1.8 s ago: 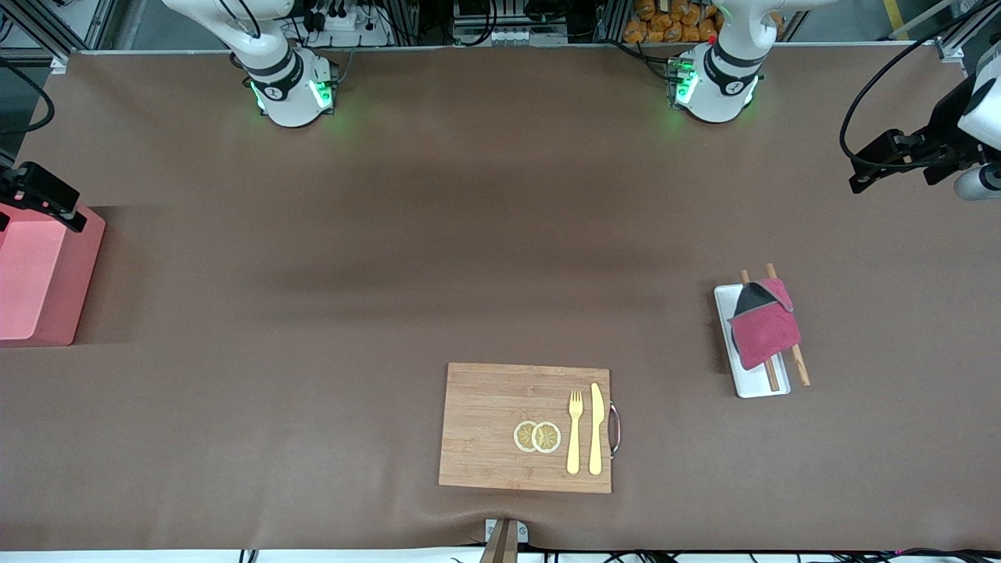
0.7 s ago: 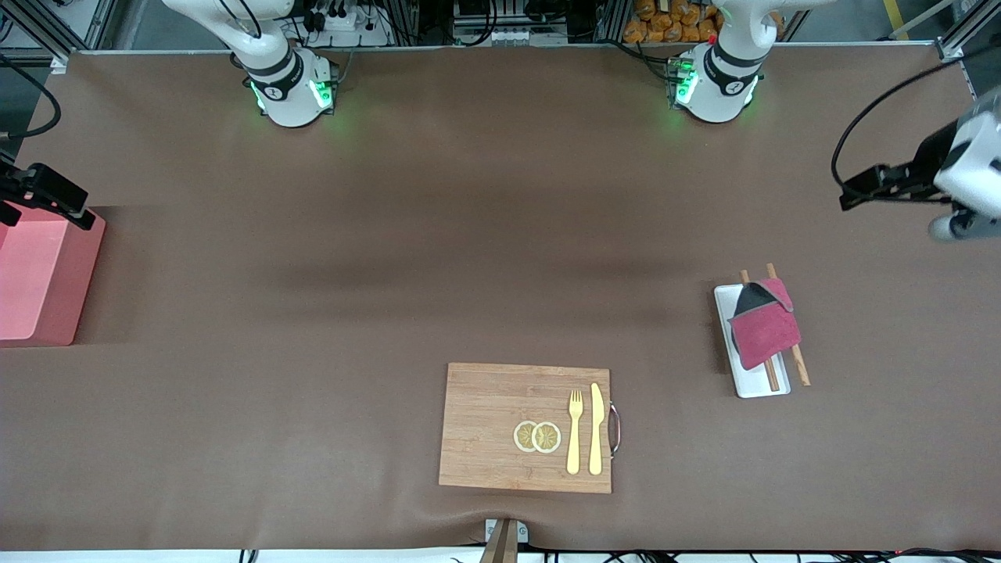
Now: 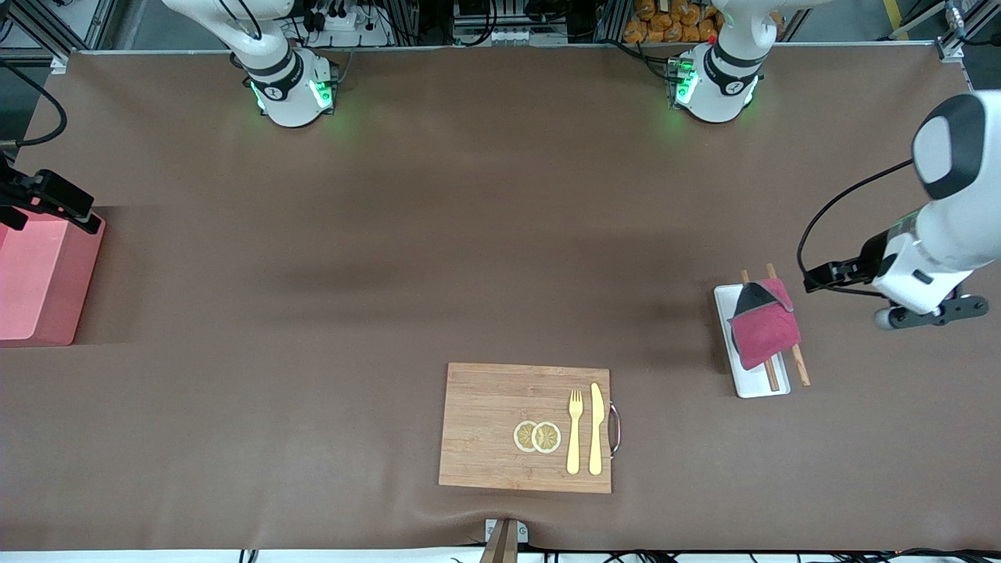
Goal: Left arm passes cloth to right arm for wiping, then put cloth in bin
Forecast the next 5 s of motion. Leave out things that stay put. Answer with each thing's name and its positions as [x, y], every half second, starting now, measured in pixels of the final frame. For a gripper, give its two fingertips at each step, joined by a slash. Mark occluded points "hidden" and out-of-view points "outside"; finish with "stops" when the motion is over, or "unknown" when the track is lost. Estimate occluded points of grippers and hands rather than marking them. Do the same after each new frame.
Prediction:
pink and grey cloth: [765, 324] [765, 324] [765, 324] [765, 324] [765, 324] [765, 324] [766, 324] [768, 319] [744, 298] [661, 269] [573, 236]
robot's left gripper: [810, 287]/[862, 278] [783, 316]/[826, 309] [776, 321]/[804, 316] [776, 321]/[795, 318] [778, 321]/[793, 318] [779, 321]/[794, 318] [789, 321]/[790, 321] [789, 320]/[790, 320] [770, 292]/[772, 292] [676, 260]/[677, 259] [582, 224]/[583, 224]
robot's right gripper: [26, 224]/[95, 228] [28, 225]/[96, 228] [44, 230]/[111, 232] [49, 231]/[116, 233] [54, 227]/[120, 229] [56, 227]/[121, 229] [56, 228]/[122, 229] [76, 219]/[135, 225] [156, 183]/[197, 208] [273, 174]/[305, 217] [352, 218]/[375, 265]

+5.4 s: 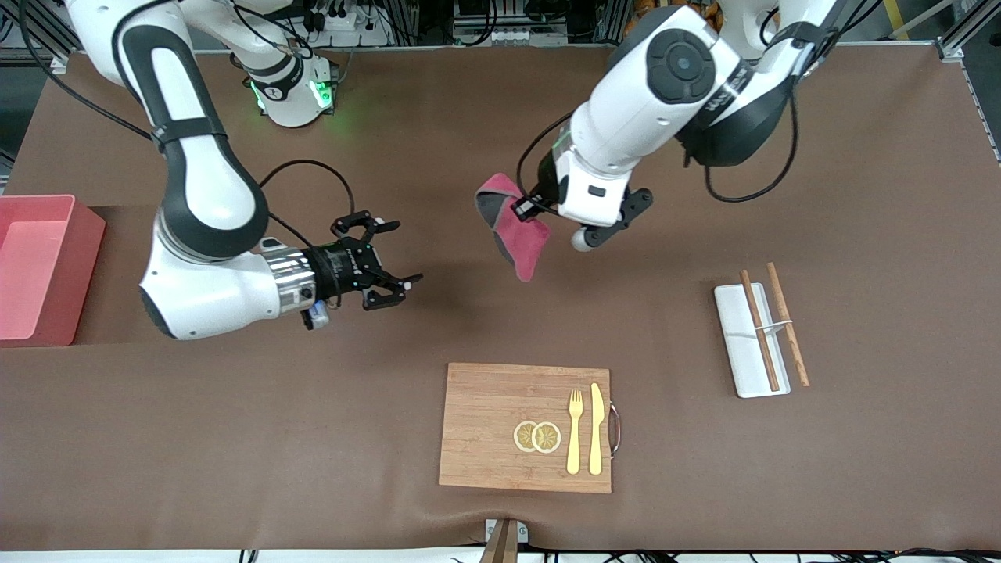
pink and grey cloth: [513, 225] [458, 219] [453, 221] [446, 233] [394, 264] [318, 301] [241, 339] [158, 355] [142, 364] [258, 365] [378, 341]
robot's left gripper: [523, 214]/[524, 213] [463, 210]/[464, 210] [446, 224]/[447, 223] [442, 230]/[451, 221] [508, 231]/[551, 204] [636, 215]/[689, 190] [703, 223]/[759, 199] [805, 233]/[869, 217] [847, 218]/[916, 206] [848, 215]/[919, 211] [847, 217]/[917, 214]
robot's right gripper: [402, 225]/[423, 273] [438, 211]/[461, 257] [458, 211]/[474, 242] [460, 231]/[462, 236] [409, 273]/[411, 276] [351, 318]/[354, 320] [246, 344]/[249, 344] [140, 348]/[144, 348] [134, 358]/[138, 358] [260, 359]/[264, 360] [387, 332]/[390, 333]

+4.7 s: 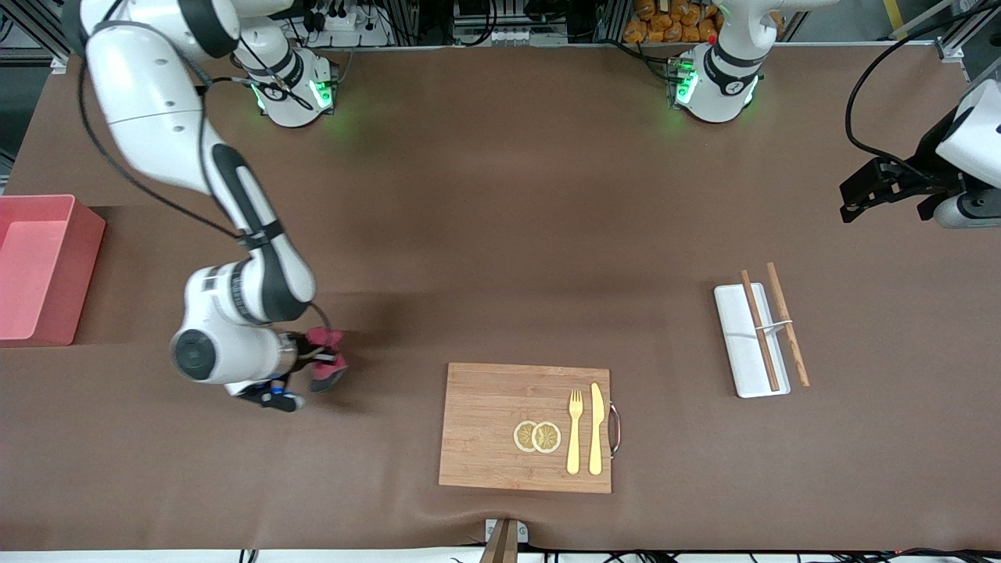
pink and grey cloth: [325, 358] [413, 328] [313, 345] [142, 339] hidden [25, 285] [27, 285] [28, 285] hidden hidden [28, 285]
robot's left gripper: [846, 217]/[917, 214] [846, 218]/[916, 214] [835, 216]/[902, 214] [833, 207]/[898, 205] stops
robot's right gripper: [325, 350]/[329, 351] [424, 319]/[427, 321] [325, 337]/[329, 338] [121, 326]/[125, 325] outside outside/[5, 270] outside outside/[49, 283] [103, 311]/[158, 306] [76, 272]/[133, 270] [51, 232]/[110, 234]

